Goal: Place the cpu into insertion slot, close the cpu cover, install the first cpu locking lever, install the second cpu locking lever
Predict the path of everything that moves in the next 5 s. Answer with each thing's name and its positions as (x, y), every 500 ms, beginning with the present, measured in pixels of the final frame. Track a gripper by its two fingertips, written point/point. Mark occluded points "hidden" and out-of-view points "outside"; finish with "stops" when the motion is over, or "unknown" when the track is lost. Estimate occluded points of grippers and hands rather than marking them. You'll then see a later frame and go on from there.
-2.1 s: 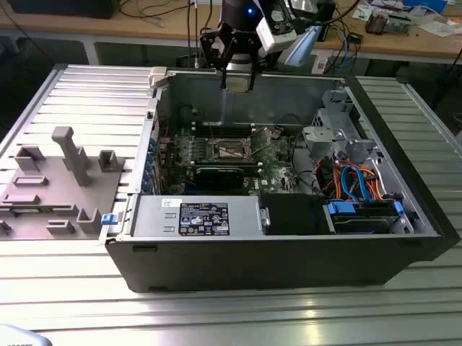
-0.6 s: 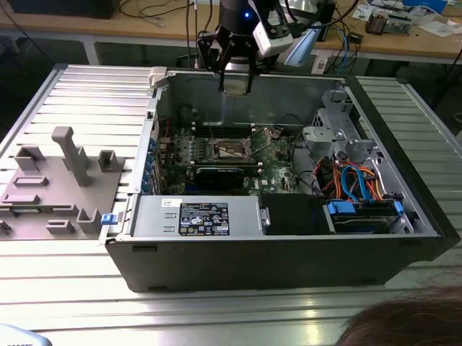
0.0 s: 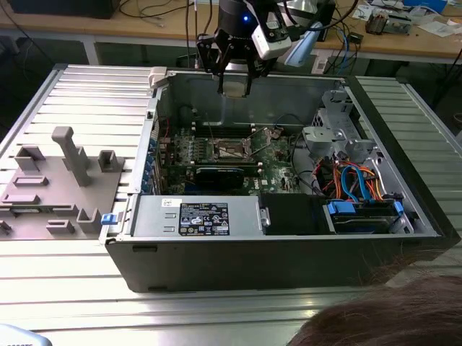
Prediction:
square silver cpu chip: (234, 89) (234, 92) (234, 93) (234, 94) (234, 95) (234, 97) (233, 100) (233, 100) (232, 102) (232, 104) (233, 106)
gripper: (245, 92)/(222, 91) (245, 94)/(222, 93) (244, 96)/(222, 95) (244, 97)/(222, 95) (244, 97)/(222, 96) (244, 98)/(222, 97) (244, 103)/(222, 101) (243, 103)/(221, 102) (242, 104)/(221, 103) stops

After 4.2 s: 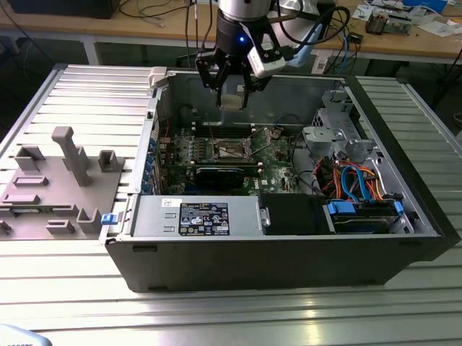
square silver cpu chip: (232, 102) (232, 104) (233, 106) (234, 108) (235, 110) stops
gripper: (242, 105)/(220, 104) (242, 106)/(220, 105) (241, 108)/(220, 107) (243, 111)/(221, 111) (244, 112)/(223, 112) stops

